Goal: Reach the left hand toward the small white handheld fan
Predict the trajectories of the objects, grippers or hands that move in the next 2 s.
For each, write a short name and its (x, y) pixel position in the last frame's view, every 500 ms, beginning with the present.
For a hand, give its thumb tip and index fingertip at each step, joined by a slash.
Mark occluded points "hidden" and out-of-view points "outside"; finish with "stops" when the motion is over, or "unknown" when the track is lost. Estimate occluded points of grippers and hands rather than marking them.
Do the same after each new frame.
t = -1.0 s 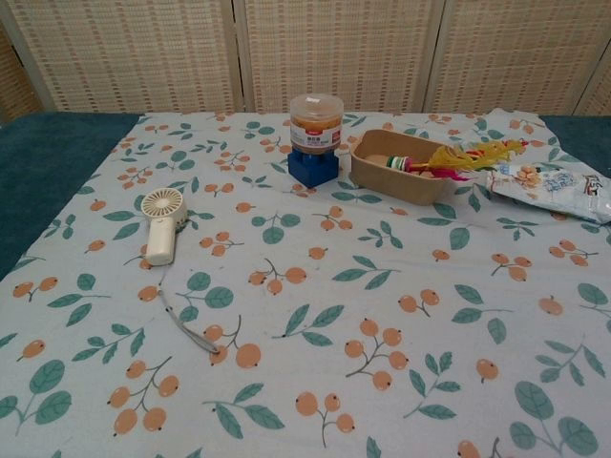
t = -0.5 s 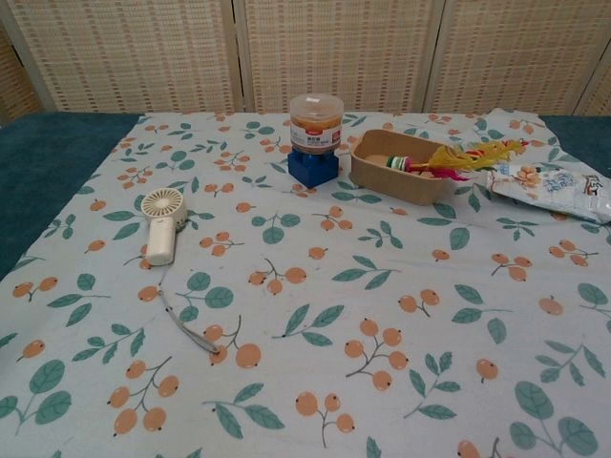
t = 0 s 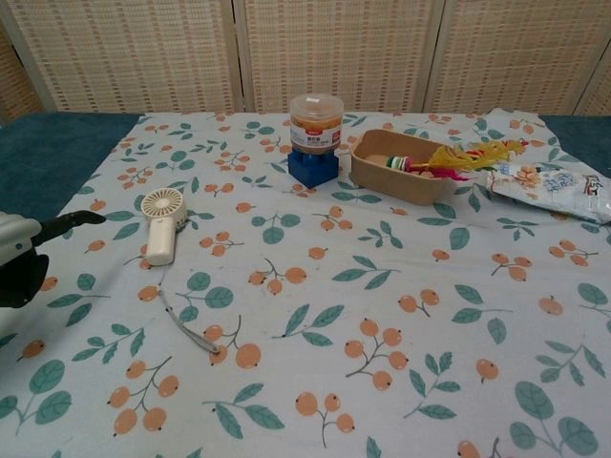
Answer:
left robot hand: (43, 259)/(104, 219) (95, 251)/(147, 218) (112, 247)/(159, 218) (113, 252)/(162, 219) (111, 239)/(162, 206)

